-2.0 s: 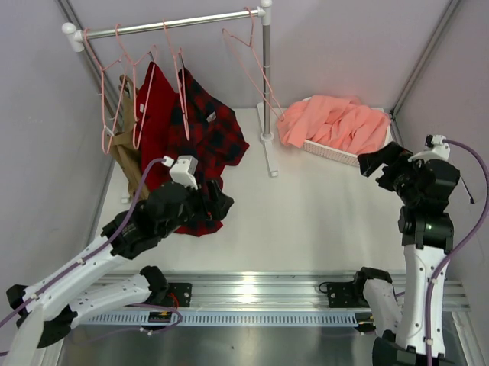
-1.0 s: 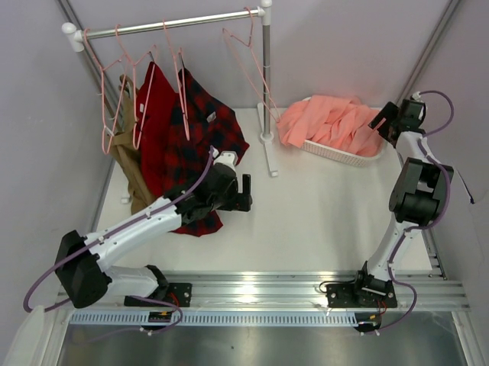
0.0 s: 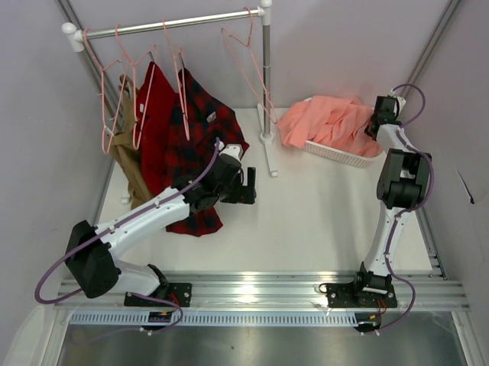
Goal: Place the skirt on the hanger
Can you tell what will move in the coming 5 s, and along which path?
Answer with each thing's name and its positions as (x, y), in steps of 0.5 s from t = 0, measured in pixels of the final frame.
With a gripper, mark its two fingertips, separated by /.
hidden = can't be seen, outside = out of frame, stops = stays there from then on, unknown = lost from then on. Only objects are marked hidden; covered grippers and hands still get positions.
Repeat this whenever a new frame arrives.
salmon pink skirt: (332, 125) (332, 124) (354, 137) (307, 213) (302, 210) (302, 210) (302, 210) (301, 211) (291, 214) (266, 217) (257, 220)
white perforated basket: (338, 133) (331, 142) (325, 145) stops
robot's left gripper: (228, 193)/(254, 195) (230, 187)/(256, 191) (223, 186)/(249, 192) (202, 178)/(230, 181) (223, 188)/(249, 196) (277, 189)/(303, 198) (309, 199)/(336, 206) (318, 204)/(331, 206) (309, 190)/(309, 190) (252, 201)/(252, 201) (247, 215)/(247, 215)
robot's right gripper: (375, 134)/(375, 134) (384, 86)/(384, 86) (375, 70)/(375, 70) (282, 190)/(283, 190) (328, 142)/(350, 154) (362, 168)/(380, 186) (367, 169)/(384, 188) (359, 169)/(377, 188) (365, 166)/(383, 186) (346, 172)/(363, 187) (363, 174)/(364, 174)

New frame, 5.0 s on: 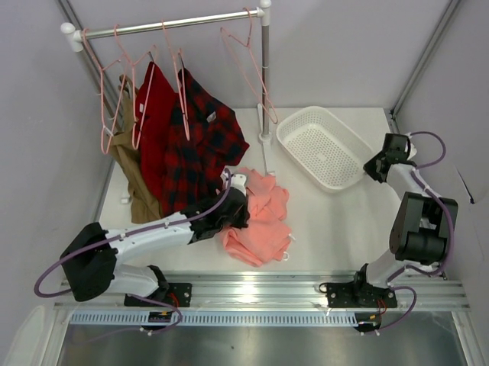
salmon pink skirt: (257, 220) (257, 221) (253, 217) (250, 215) (249, 217) (249, 217) (249, 217) (251, 215) (257, 210) (262, 209) (263, 210)
white perforated basket: (325, 148) (348, 136) stops
robot's left gripper: (248, 216)/(248, 216) (259, 210)/(259, 210) (253, 199)/(253, 199) (242, 187)/(242, 187) (239, 194)/(239, 194) (240, 192)/(240, 192) (242, 194)/(242, 194) (239, 196)/(241, 196) (230, 181)/(253, 191) (263, 192)/(285, 205) (270, 183)/(293, 191)
robot's right gripper: (368, 171)/(369, 171) (382, 141)/(397, 158) (327, 162)/(346, 171) (284, 215)/(300, 223) (292, 204)/(295, 219) (290, 209)/(290, 222) (289, 212)/(288, 218) (298, 205)/(298, 205) (300, 165)/(300, 165) (295, 160)/(295, 160) (298, 164)/(298, 164)

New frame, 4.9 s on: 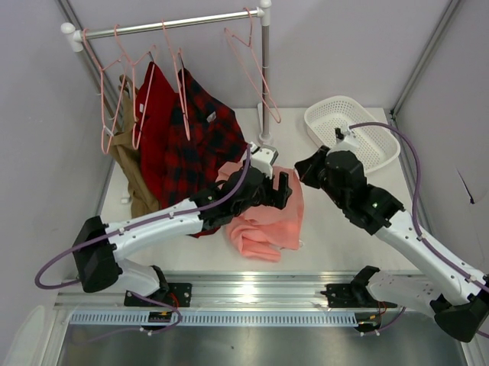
robot's left gripper: (268, 182)/(291, 191) (280, 179)/(296, 183) (279, 182)/(279, 182) (262, 187)/(262, 187) (262, 189)/(262, 189) (265, 191)/(265, 191) (265, 192)/(265, 192) (266, 193)/(266, 193) (266, 193)/(266, 193) (266, 198)/(266, 198) (267, 198)/(267, 198)
robot's right gripper: (298, 163)/(298, 163) (299, 164)/(299, 164) (299, 164)/(299, 164) (277, 162)/(288, 162) (280, 176)/(290, 175) (278, 196)/(284, 193) (272, 196)/(280, 192) (271, 197)/(275, 194) (274, 192)/(274, 192) (277, 179)/(277, 179) (277, 191)/(284, 190)

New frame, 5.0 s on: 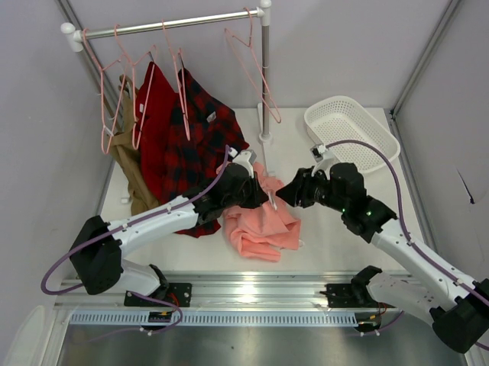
pink wire hanger: (252, 68) (252, 68) (252, 68) (252, 68) (252, 68) (252, 68) (252, 68) (252, 68) (248, 67) (244, 66) (242, 59)
robot's left gripper: (267, 198)/(267, 198) (267, 198)/(267, 198) (267, 198)/(267, 198) (267, 198)/(267, 198) (261, 195)/(270, 196) (236, 167)/(259, 172) (255, 115)/(283, 120) (252, 100)/(278, 96) (250, 90)/(271, 86) (231, 86)/(246, 83) (238, 95)/(239, 94)
robot's right gripper: (276, 193)/(283, 191) (270, 201)/(278, 197) (270, 201)/(275, 198) (274, 197)/(274, 197) (274, 186)/(274, 186) (291, 175)/(291, 175) (295, 172)/(295, 172) stops

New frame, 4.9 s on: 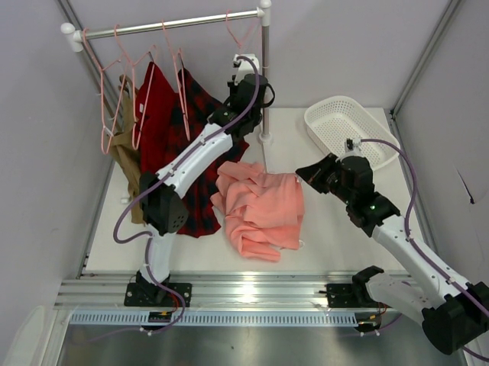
salmon pink skirt: (259, 208) (259, 208) (266, 204) (273, 198) (278, 197) (280, 197) (281, 198) (283, 198) (286, 198) stops
pink wire hanger: (244, 61) (227, 44) (199, 107) (222, 186) (238, 185) (247, 179) (248, 183) (257, 195) (264, 197) (261, 185) (263, 188)
robot's left gripper: (237, 95)/(239, 95) (230, 81)/(230, 81) (197, 139)/(198, 139) (202, 224)/(202, 224) (219, 221)/(220, 221) (229, 211)/(229, 211) (228, 215)/(228, 215) (236, 229)/(236, 229) (244, 229)/(245, 229) (242, 218)/(242, 218) (242, 222)/(242, 223)
robot's right gripper: (298, 170)/(298, 170) (299, 168)/(299, 168) (302, 151)/(302, 151) (308, 141)/(308, 141) (309, 140)/(309, 140) (311, 144)/(311, 144) (321, 155)/(321, 155) (327, 153)/(327, 153) (329, 152)/(329, 152) (331, 154)/(331, 154) (335, 154)/(335, 154)

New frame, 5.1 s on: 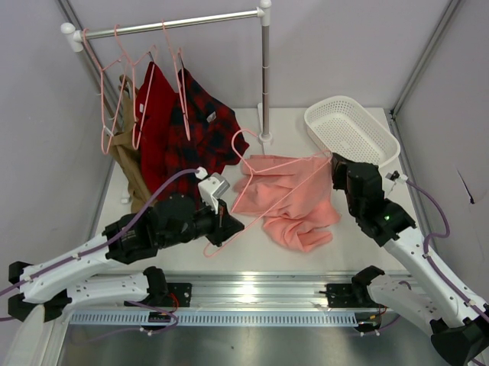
salmon pink skirt: (289, 198) (290, 198) (290, 198) (290, 198) (290, 198) (290, 198) (294, 196) (310, 185) (310, 190) (306, 193) (308, 194)
pink wire hanger: (264, 190) (270, 191) (271, 188) (273, 188) (274, 193) (272, 195) (269, 197) (277, 206) (297, 213) (290, 207) (289, 204)
robot's left gripper: (243, 226)/(244, 226) (249, 228)/(249, 228) (253, 222)/(253, 222) (255, 223)/(255, 223) (256, 229)/(256, 229) (256, 232)/(256, 232) (250, 231)/(250, 231) (257, 241)/(258, 241) (281, 248)/(281, 248) (280, 240)/(280, 240) (279, 243)/(279, 243)
robot's right gripper: (336, 154)/(336, 154) (336, 154)/(336, 154) (336, 154)/(336, 154) (336, 155)/(336, 155) (336, 155)/(336, 155) (336, 154)/(336, 154) (340, 148)/(340, 148) (339, 127)/(339, 127) (316, 137)/(316, 137) (329, 140)/(329, 140) (338, 138)/(338, 138)

